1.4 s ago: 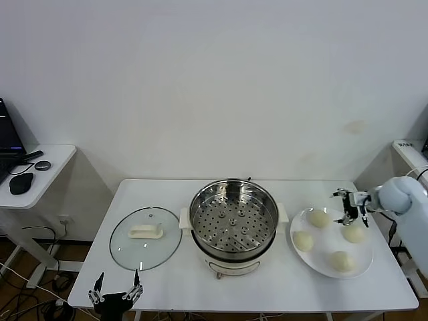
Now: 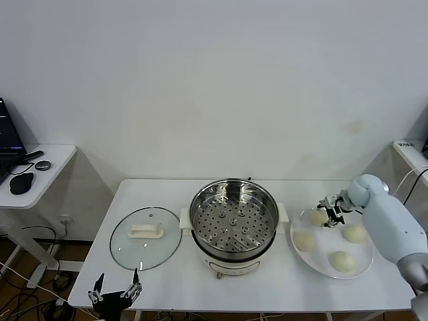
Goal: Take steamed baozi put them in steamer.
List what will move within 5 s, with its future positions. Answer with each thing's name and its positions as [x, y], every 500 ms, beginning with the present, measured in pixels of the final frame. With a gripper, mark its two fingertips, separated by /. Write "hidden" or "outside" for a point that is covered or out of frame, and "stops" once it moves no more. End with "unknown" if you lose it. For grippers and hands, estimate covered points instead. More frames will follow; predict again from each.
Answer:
white baozi: [319, 219] [311, 203] [273, 178] [239, 178] [228, 191] [229, 198] stops
robot's left gripper: [103, 273]/[135, 268] [105, 272]/[137, 267] [101, 267]/[133, 261] [98, 267]/[130, 260] [97, 268]/[129, 260] [96, 268]/[128, 260] [97, 267]/[130, 259] [104, 265]/[135, 259] [103, 267]/[135, 261] [102, 270]/[133, 264] [100, 272]/[132, 265]
robot's right gripper: [317, 212]/[321, 225] [309, 198]/[313, 208] [256, 165]/[264, 174] [225, 180]/[236, 186] [223, 193]/[234, 196] [221, 198]/[238, 203] [218, 182]/[241, 191] [269, 155]/[283, 177] [318, 205]/[325, 229] [315, 225]/[321, 249] [302, 228]/[308, 251]

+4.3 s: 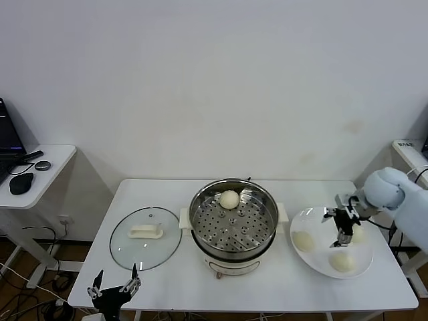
white baozi: [304, 241] [304, 241] [304, 241] [302, 241] [308, 233] [299, 195] [251, 202] [216, 210] [206, 217] [206, 219] [206, 221]
robot's left gripper: [102, 270]/[134, 264] [100, 271]/[132, 265] [101, 272]/[132, 266] [102, 273]/[133, 267] [110, 271]/[140, 265] [109, 267]/[139, 261] [108, 265]/[138, 258] [108, 261]/[138, 254] [109, 260]/[138, 253] [103, 262]/[133, 254] [97, 265]/[129, 257]
robot's right gripper: [321, 224]/[328, 248] [306, 228]/[311, 251] [300, 230]/[306, 252] [300, 234]/[303, 249] [308, 225]/[311, 238] [289, 187]/[293, 201] [237, 192]/[241, 205] [210, 210]/[213, 222] [205, 208]/[209, 227] [230, 182]/[234, 205] [304, 192]/[312, 216]

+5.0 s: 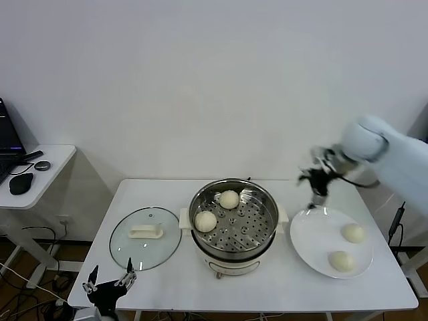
white baozi: [343, 261] [343, 261] [343, 261] [343, 261] [343, 261] [342, 254] [305, 211] [269, 186] [240, 211] [231, 238] [231, 237]
robot's left gripper: [97, 265]/[129, 257] [95, 274]/[128, 266] [94, 276]/[127, 269] [94, 276]/[127, 269] [95, 276]/[127, 269] [98, 273]/[130, 266] [98, 267]/[129, 260] [92, 266]/[125, 258] [90, 264]/[122, 255] [87, 262]/[120, 253] [87, 262]/[119, 252]
robot's right gripper: [304, 192]/[312, 216] [336, 227]/[347, 252] [339, 241]/[351, 265] [335, 249]/[348, 272] [337, 253]/[346, 272] [339, 249]/[343, 258] [307, 199]/[312, 207] [256, 179]/[265, 185] [233, 214]/[244, 215] [226, 241]/[236, 239] [219, 237]/[243, 234]

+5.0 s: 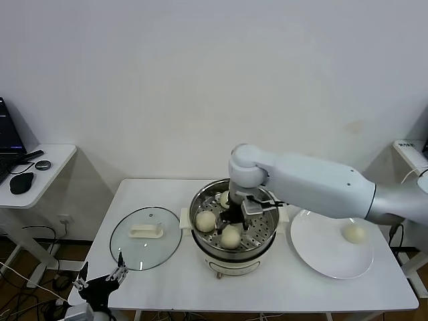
white baozi: [354, 233] [354, 233] [354, 233] [354, 233] [354, 233] [354, 233] [354, 233] [352, 228] [327, 218] [286, 206] [254, 199]
robot's left gripper: [87, 262]/[119, 252] [91, 261]/[123, 252] [92, 264]/[124, 256] [89, 269]/[121, 261] [88, 272]/[120, 263] [87, 272]/[120, 264] [90, 272]/[122, 264] [94, 270]/[126, 262] [102, 261]/[133, 254] [103, 254]/[134, 247] [98, 251]/[130, 243]
robot's right gripper: [219, 237]/[243, 234] [230, 201]/[257, 210] [307, 176]/[322, 199] [343, 205]/[354, 227] [344, 217]/[355, 238] [347, 223]/[358, 244] [349, 225]/[359, 245] [350, 227]/[354, 236] [333, 198]/[336, 206] [275, 182]/[277, 190] [254, 200]/[256, 209]

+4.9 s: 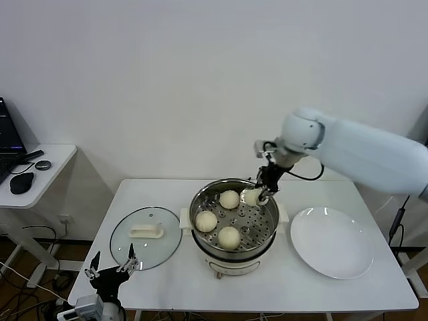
white baozi: [254, 197] [255, 209] [254, 211] stops
robot's left gripper: [99, 251]/[131, 244] [99, 251]/[130, 243] [100, 251]/[131, 243] [101, 253]/[132, 244] [96, 257]/[128, 248] [99, 256]/[131, 250] [97, 232]/[127, 238] [130, 214]/[139, 230] [136, 216]/[139, 232] [139, 217]/[141, 233] [140, 214]/[142, 230]
robot's right gripper: [254, 197]/[256, 205] [254, 207]/[256, 216] [254, 206]/[257, 219] [256, 193]/[259, 216] [261, 144]/[252, 166] [314, 131]/[290, 140] [347, 201]/[323, 198] [357, 233]/[332, 227] [358, 243]/[333, 235] [358, 245]/[334, 238] [358, 248]/[333, 241]

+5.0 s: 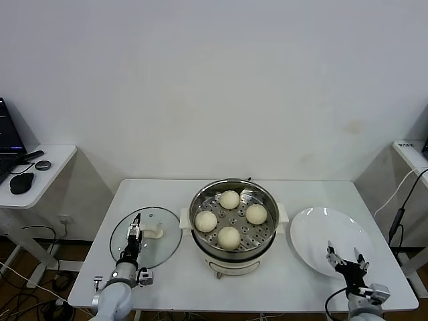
glass lid with cream handle: [146, 238] [146, 238] [146, 238] [135, 234] [125, 230] [121, 223] [163, 213] [206, 207] [229, 208] [233, 211] [234, 215]
robot's left gripper: [140, 214]/[142, 230] [138, 206]/[141, 222] [137, 207]/[140, 220] [133, 212]/[135, 216] [114, 207]/[116, 210] [105, 197]/[106, 199] [140, 185]/[142, 187] [192, 178]/[193, 180] [220, 174]/[221, 177] [224, 180]/[224, 183] [225, 186]/[225, 189]
robot's right gripper: [358, 248]/[333, 241] [357, 250]/[332, 243] [354, 251]/[329, 244] [350, 249]/[326, 242] [345, 244]/[321, 238] [339, 241]/[316, 235] [341, 243]/[317, 237] stops

